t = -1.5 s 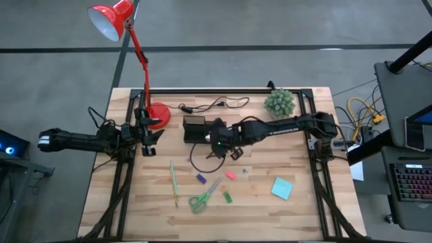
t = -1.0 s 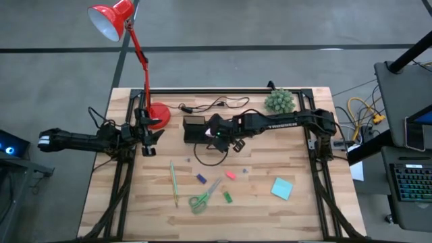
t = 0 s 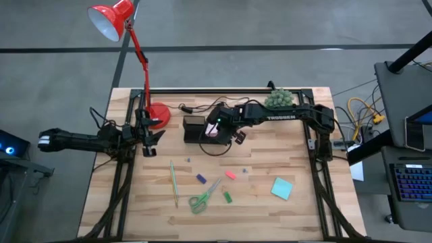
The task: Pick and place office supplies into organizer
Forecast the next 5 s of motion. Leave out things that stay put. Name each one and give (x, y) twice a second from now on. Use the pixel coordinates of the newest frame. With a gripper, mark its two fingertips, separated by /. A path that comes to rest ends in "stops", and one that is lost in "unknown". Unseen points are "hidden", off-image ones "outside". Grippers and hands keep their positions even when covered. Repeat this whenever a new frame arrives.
robot's right gripper: (218, 132)/(218, 132) (219, 134)/(219, 134) (218, 133)/(218, 133) (218, 134)/(217, 134) (220, 134)/(216, 131) (204, 128)/(203, 124) (223, 148)/(224, 144) (258, 158)/(260, 156) (275, 169)/(279, 168) (271, 177)/(280, 175) (273, 175)/(281, 175)

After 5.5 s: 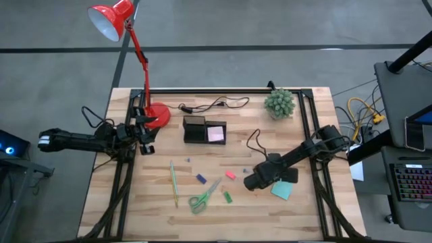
robot's right gripper: (275, 173)/(283, 174) (273, 171)/(280, 171) (250, 160)/(255, 156) (232, 169)/(235, 163) (229, 177)/(232, 169) (230, 178)/(232, 170) (231, 178)/(232, 174) (231, 176)/(232, 174) (231, 175)/(231, 174) (231, 174)/(231, 173) (228, 170)/(229, 169)

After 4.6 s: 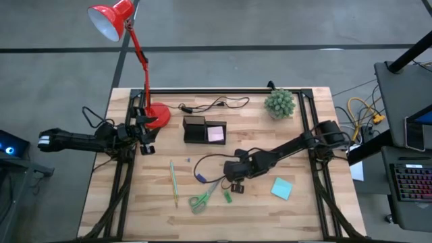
pink eraser: hidden hidden (206, 139) (202, 133) (196, 131) (194, 136) hidden hidden hidden hidden hidden
robot's right gripper: (230, 174)/(231, 173) (227, 167)/(227, 166) (213, 148)/(213, 147) (203, 133)/(203, 132) (199, 131)/(199, 130) (196, 138)/(196, 137) (197, 138)/(197, 137) (196, 139)/(196, 134) (189, 138)/(190, 131) (198, 148)/(199, 142) (203, 160)/(205, 155)

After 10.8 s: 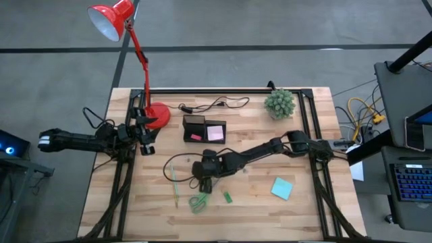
robot's right gripper: (198, 178)/(199, 168) (201, 182)/(202, 173) (204, 179)/(204, 175) (204, 178)/(204, 176) (203, 177)/(203, 175) (202, 176)/(202, 174) (200, 170)/(200, 168) (194, 149)/(194, 147) (195, 136)/(195, 134) stops

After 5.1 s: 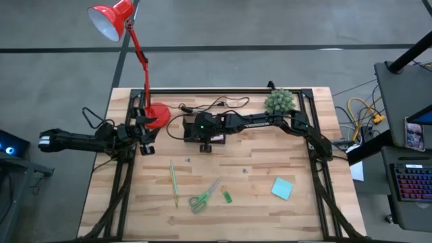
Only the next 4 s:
robot's right gripper: (196, 137)/(196, 135) (196, 138)/(196, 134) (192, 137)/(193, 132) (191, 149)/(193, 144) (214, 181)/(216, 176) (224, 195)/(229, 188) (221, 199)/(229, 192) (225, 200)/(232, 193) (229, 203)/(233, 197)

